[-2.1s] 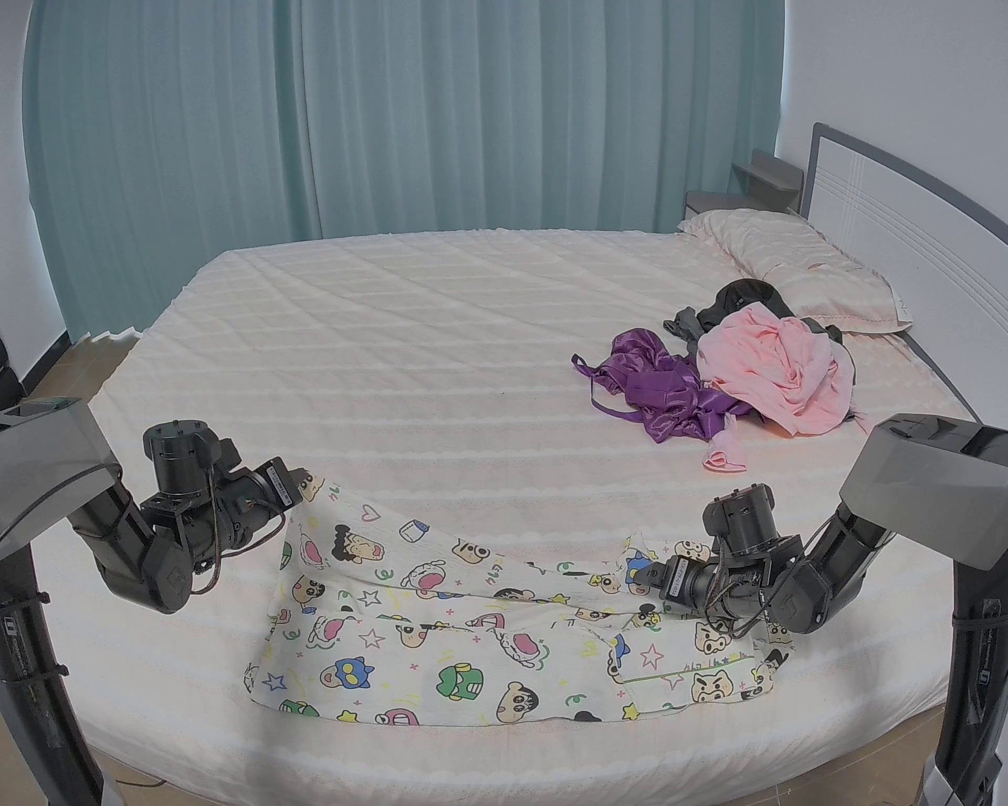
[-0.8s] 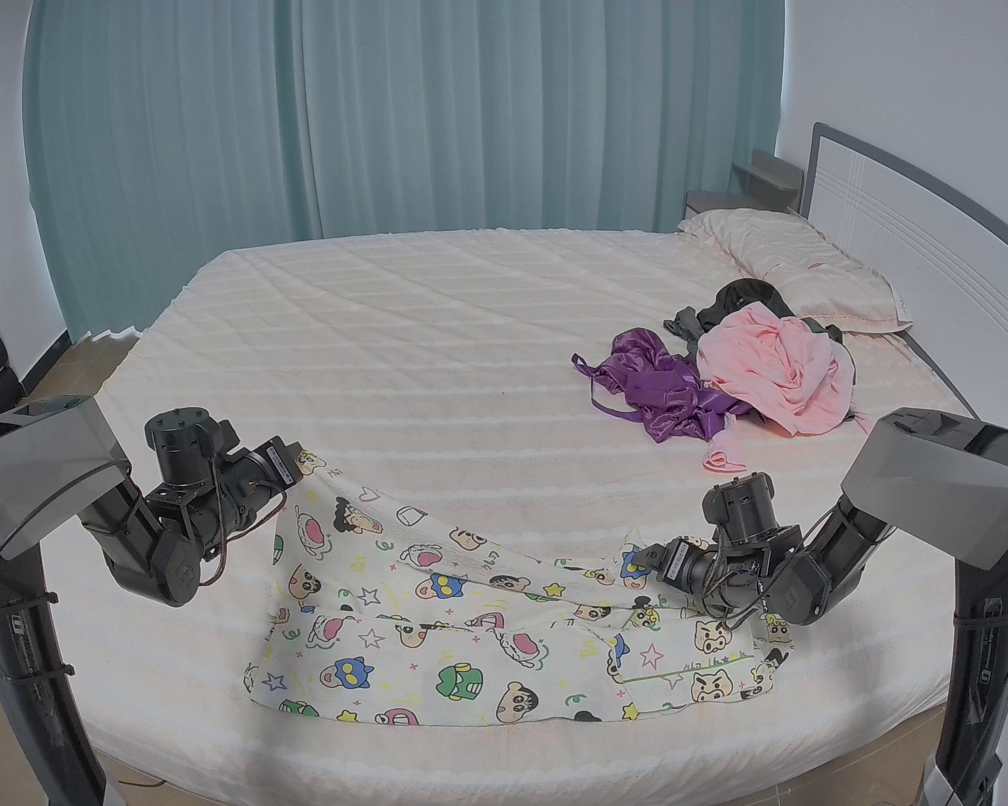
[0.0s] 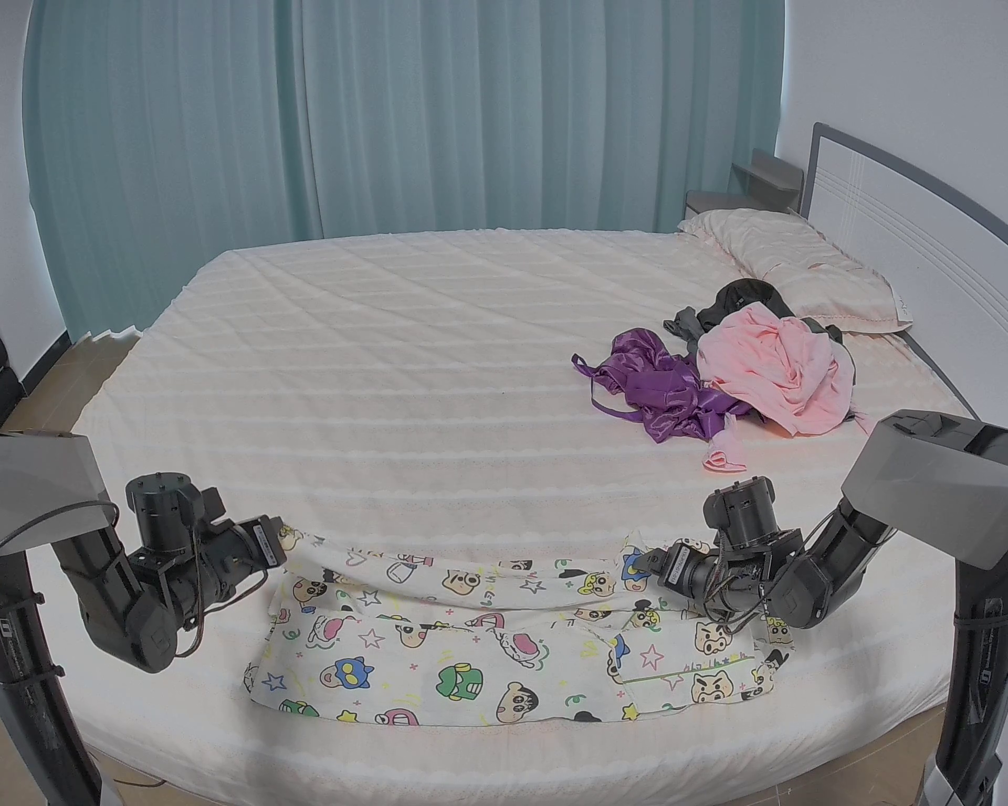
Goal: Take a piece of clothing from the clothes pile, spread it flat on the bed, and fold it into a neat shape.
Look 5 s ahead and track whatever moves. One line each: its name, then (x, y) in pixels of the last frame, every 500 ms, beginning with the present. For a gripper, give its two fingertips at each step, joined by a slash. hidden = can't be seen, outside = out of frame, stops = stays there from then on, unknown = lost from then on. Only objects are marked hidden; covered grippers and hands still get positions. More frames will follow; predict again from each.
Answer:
white cartoon-print shirt: (512, 634) (517, 638) (517, 638) (517, 638) (517, 638) (517, 638) (517, 638) (516, 637) (509, 633) (493, 622) (493, 623)
robot's left gripper: (277, 521)/(279, 520) (276, 589)/(279, 589) (240, 604)/(294, 598) (234, 569)/(291, 550) (270, 587)/(323, 552) (272, 579)/(325, 545) (273, 601)/(326, 568) (296, 593)/(298, 592) (292, 533)/(295, 532) (296, 459)/(298, 457) (288, 479)/(290, 478)

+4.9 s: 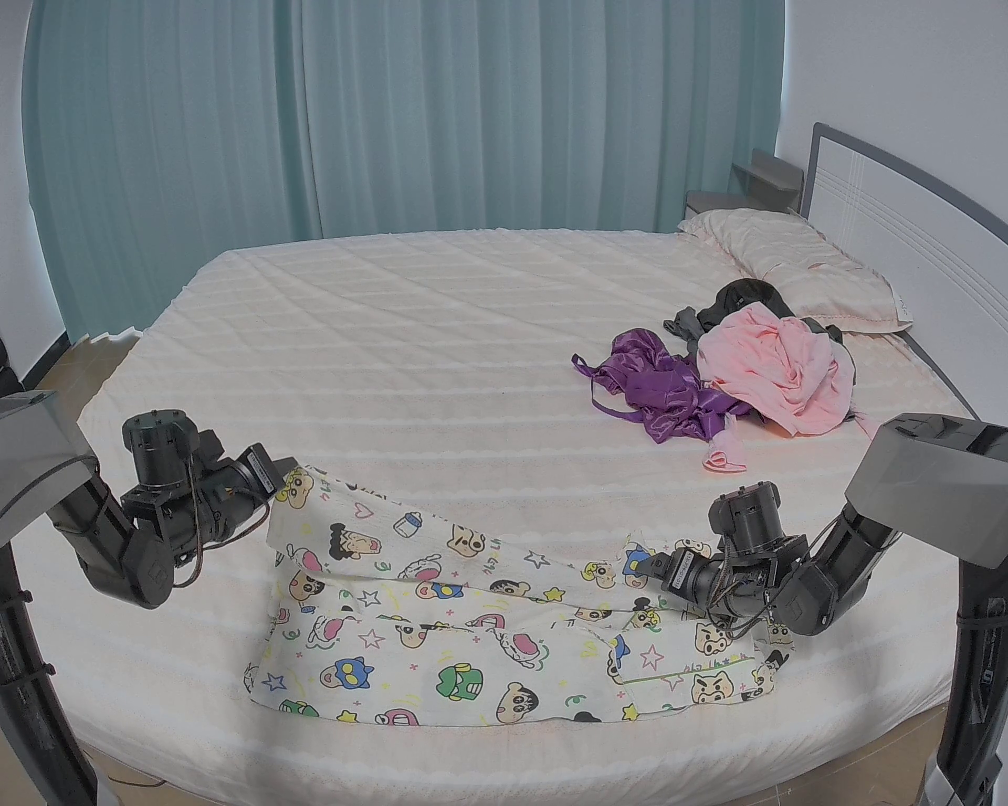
white cartoon-print shirt: (491, 622) (502, 628) (512, 634) (517, 636) (517, 635) (517, 635) (516, 631) (506, 616) stops
robot's left gripper: (290, 463)/(292, 462) (273, 526)/(275, 525) (266, 582)/(268, 581) (271, 609)/(274, 609) (271, 611)/(274, 610) (270, 604)/(273, 603) (264, 547)/(266, 546) (275, 484)/(277, 482) stops
robot's right gripper: (641, 568)/(698, 597) (643, 567)/(698, 598) (658, 541)/(713, 576) (706, 557)/(759, 592) (694, 564)/(745, 601) (721, 579)/(724, 581) (733, 552)/(735, 555) (734, 548)/(737, 551) (711, 556)/(751, 594) (702, 546)/(747, 594) (680, 553)/(726, 599)

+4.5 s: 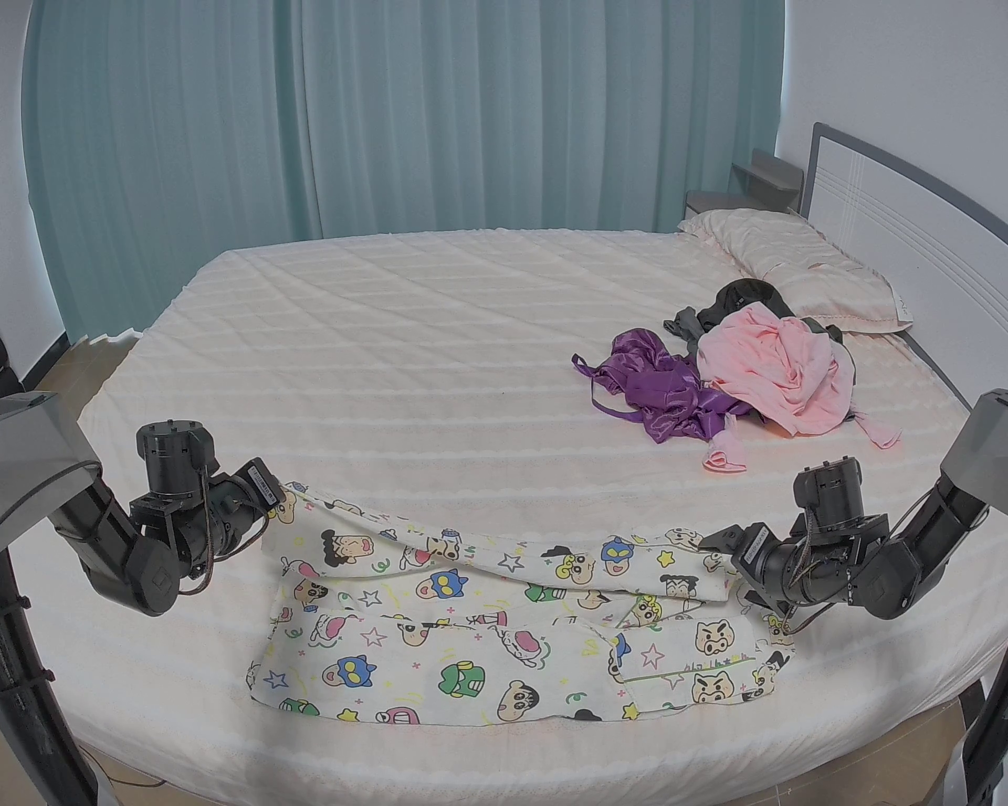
white cartoon-print shirt: (504, 619) (504, 619) (504, 619) (504, 617) (510, 598) (509, 606) (512, 621) (518, 634) stops
robot's left gripper: (271, 483)/(273, 482) (270, 480)/(272, 478) (271, 482)/(273, 481) (271, 479)/(274, 477) (271, 456)/(273, 454) (270, 460)/(272, 458) (265, 506)/(267, 505) (268, 561)/(270, 559) (273, 605)/(276, 604) (242, 621)/(293, 603) (227, 587)/(280, 559)
robot's right gripper: (702, 546)/(747, 594) (680, 553)/(726, 599) (680, 546)/(720, 587) (714, 549)/(716, 551) (731, 488)/(732, 490) (734, 493)/(735, 496) (738, 540)/(740, 542) (734, 586)/(736, 588) (731, 615)/(734, 616) (704, 603)/(757, 627) (718, 570)/(768, 599)

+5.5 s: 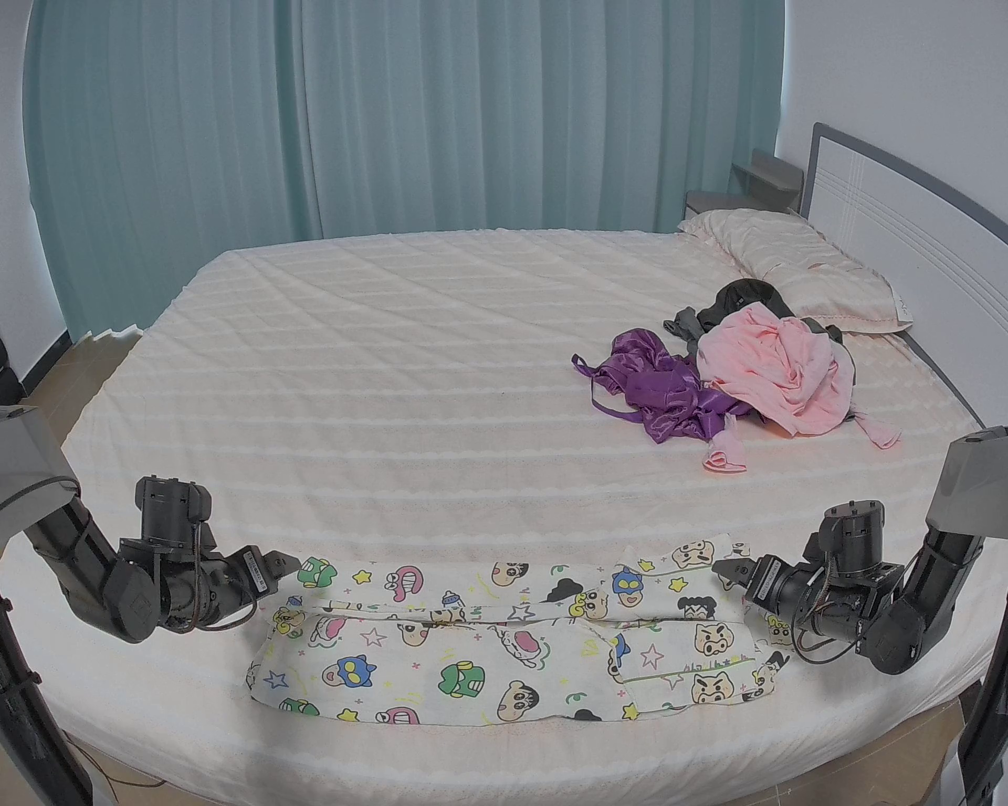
white cartoon-print shirt: (518, 638) (518, 638) (518, 638) (506, 635) (477, 630) (397, 607) (370, 600) (421, 608) (471, 618) (483, 622) (482, 621)
robot's left gripper: (239, 597)/(297, 566) (262, 617)/(326, 600) (292, 628)/(345, 616) (308, 629)/(313, 628) (263, 588)/(267, 586) (174, 531)/(178, 528) (157, 508)/(161, 506) (303, 517)/(308, 515) (490, 550)/(496, 547) (518, 556)/(566, 532) (489, 561)/(577, 511)

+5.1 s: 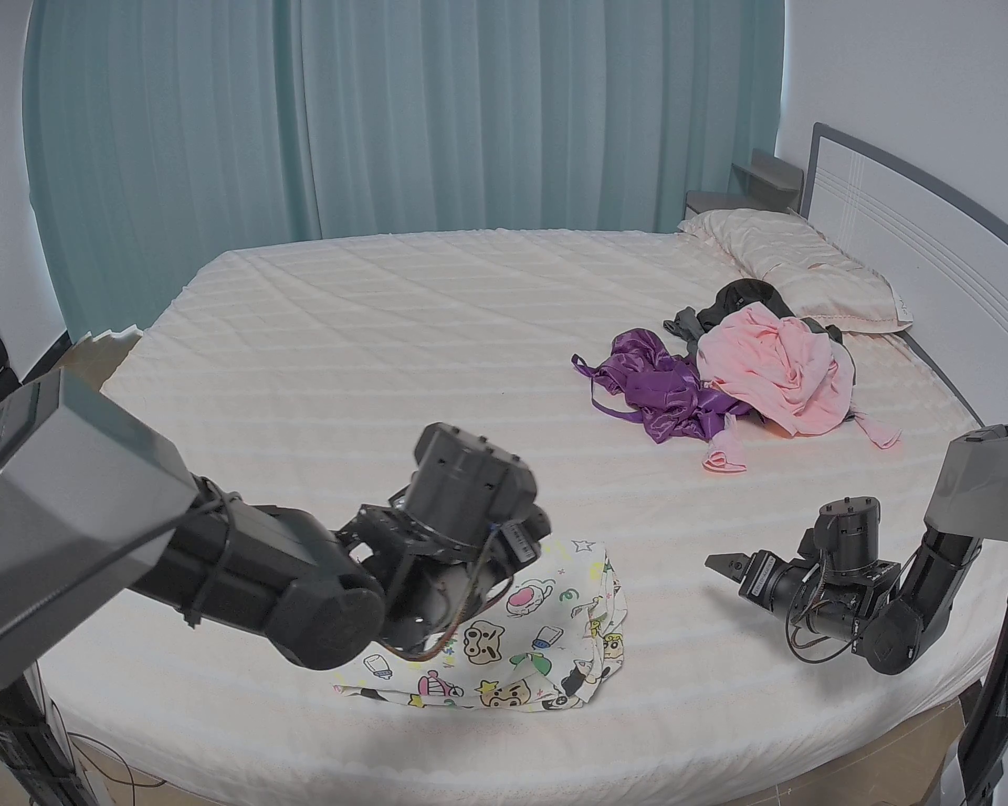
white cartoon-print shirt: (482, 620) (482, 620) (484, 587) (480, 581) (524, 582) (535, 592) stops
robot's left gripper: (458, 570)/(541, 519) (380, 614)/(439, 554) (362, 662)/(417, 606) (356, 644)/(404, 586) (351, 646)/(391, 583) (363, 654)/(401, 589) stops
robot's right gripper: (711, 560)/(760, 591) (692, 573)/(738, 609) (664, 597)/(714, 630) (651, 598)/(700, 631) (633, 599)/(680, 634) (618, 606)/(666, 640) (604, 610)/(654, 642) (642, 634)/(644, 635) (671, 632)/(673, 633) (686, 646)/(689, 647) (661, 612)/(715, 629)

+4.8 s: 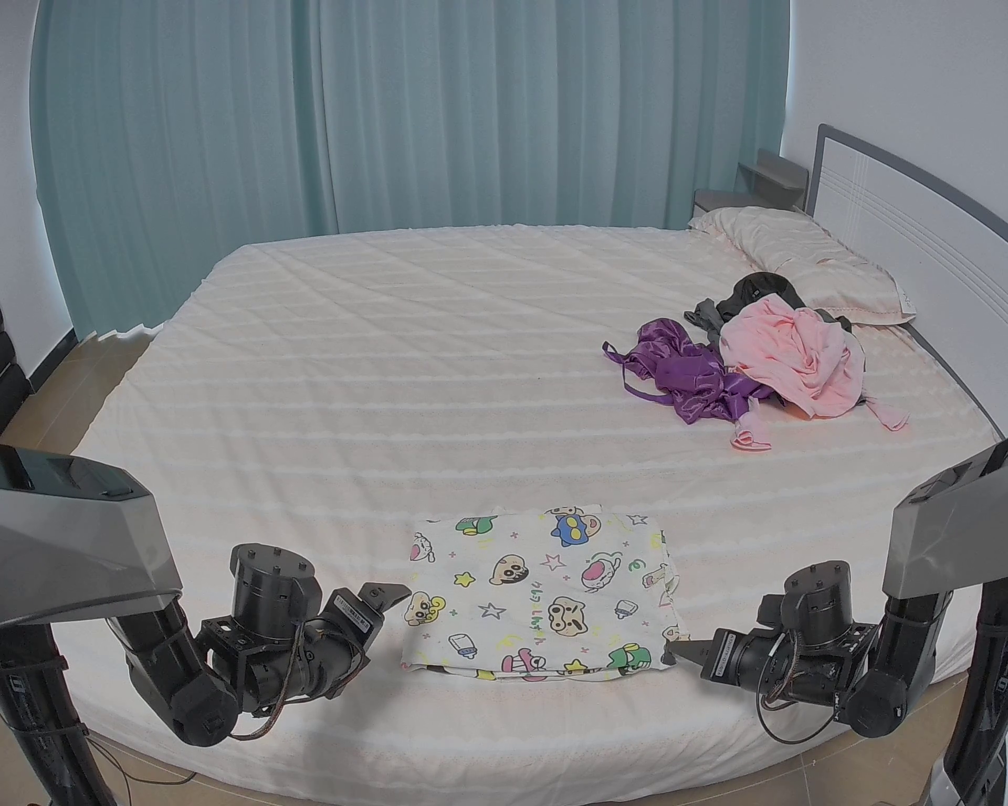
robot's right gripper: (677, 645)/(703, 652) (644, 525)/(692, 552) (631, 506)/(675, 533) (644, 518)/(652, 523) (663, 512)/(664, 513) (670, 509)/(672, 510) (657, 497)/(694, 531) (638, 541)/(683, 569) (634, 575)/(681, 596) (658, 591)/(661, 593) (669, 595)/(671, 596)

